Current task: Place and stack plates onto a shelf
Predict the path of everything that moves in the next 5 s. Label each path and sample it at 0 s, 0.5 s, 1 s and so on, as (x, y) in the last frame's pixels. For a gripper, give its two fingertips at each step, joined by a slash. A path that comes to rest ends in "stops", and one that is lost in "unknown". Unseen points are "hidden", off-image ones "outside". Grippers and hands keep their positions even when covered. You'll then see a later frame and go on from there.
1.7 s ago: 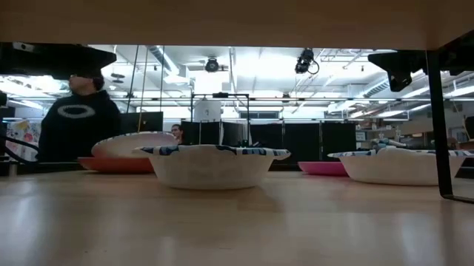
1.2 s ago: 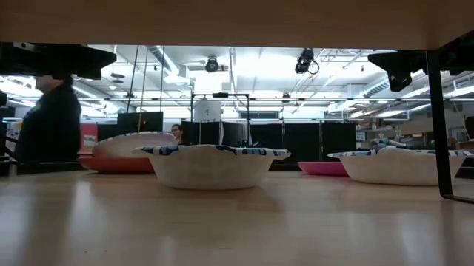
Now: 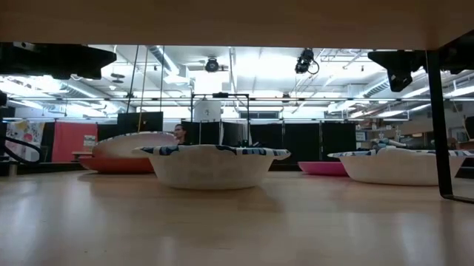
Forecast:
white paper bowl with blue pattern: (401, 166) (401, 166) (401, 166) (401, 166) (401, 166) (401, 166) (401, 163) (398, 163) (394, 163) (380, 152) (346, 114)
right gripper: (368, 55)/(368, 58) (373, 43)/(374, 47) (360, 64)/(363, 75) (369, 105)/(376, 114) (379, 136)/(385, 139) (390, 156)/(392, 154) (399, 170)/(398, 163) (400, 168)/(399, 163) (398, 164)/(398, 162) (385, 144)/(386, 142) (357, 106)/(358, 105)

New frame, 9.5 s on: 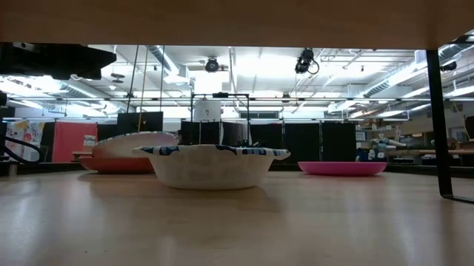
white paper bowl with blue pattern: (136, 148) (136, 148) (136, 148) (136, 148) (136, 148) (136, 148) (136, 148) (136, 149) (136, 150) (143, 146) (156, 140)
left gripper: (116, 57)/(116, 59) (116, 50)/(116, 52) (116, 42)/(116, 45) (124, 47)/(124, 55) (134, 54)/(134, 64) (144, 75)/(142, 82) (152, 116)/(148, 118) (151, 137)/(148, 139) (142, 141)/(142, 141) (144, 135)/(146, 134) (156, 126)/(157, 124)
right gripper: outside outside outside (289, 60)/(292, 62) (287, 59)/(290, 62) (285, 59)/(288, 61) (285, 59)/(288, 61) (285, 59)/(288, 61) (285, 59)/(288, 61) (277, 56)/(281, 60) (264, 51)/(270, 59)

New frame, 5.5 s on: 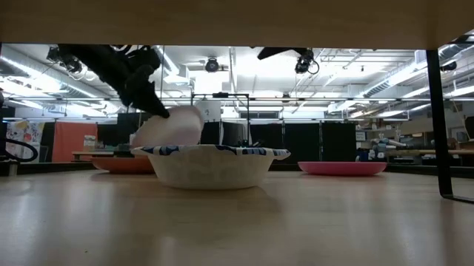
white paper bowl with blue pattern: (169, 134) (185, 114) (190, 97) (193, 81) (196, 71) (196, 70) (195, 72) (194, 74) (193, 75) (190, 72) (198, 79)
left gripper: (167, 116)/(169, 115) (181, 96)/(183, 94) (186, 84)/(187, 82) (187, 74)/(188, 72) (188, 67)/(188, 65) (188, 66)/(189, 65) (188, 67)/(188, 66) (187, 68)/(188, 67) (187, 69)/(188, 67) (188, 67)/(187, 67) (188, 62)/(189, 68)
right gripper: (251, 47)/(258, 58) outside outside outside outside outside (221, 43)/(224, 52) (220, 47)/(222, 54) (220, 49)/(221, 52) (221, 51)/(221, 54) (224, 56)/(226, 59)

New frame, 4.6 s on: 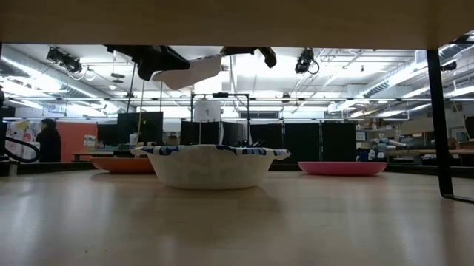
white paper bowl with blue pattern: (189, 72) (201, 81) (218, 71) hidden hidden hidden hidden hidden hidden hidden hidden
right gripper: (221, 52)/(221, 55) (225, 58)/(227, 60) (240, 49)/(241, 51) outside outside outside outside outside outside outside outside

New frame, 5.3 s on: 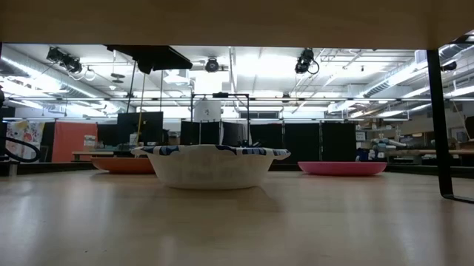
left gripper: (190, 61)/(192, 66) (190, 61)/(192, 66) (191, 62)/(192, 66) (190, 66)/(190, 68) (181, 84)/(179, 86) (158, 110)/(155, 111) (137, 125)/(136, 126) (129, 141)/(133, 141) (121, 163)/(129, 159) (121, 170)/(128, 165) (123, 171)/(127, 167)

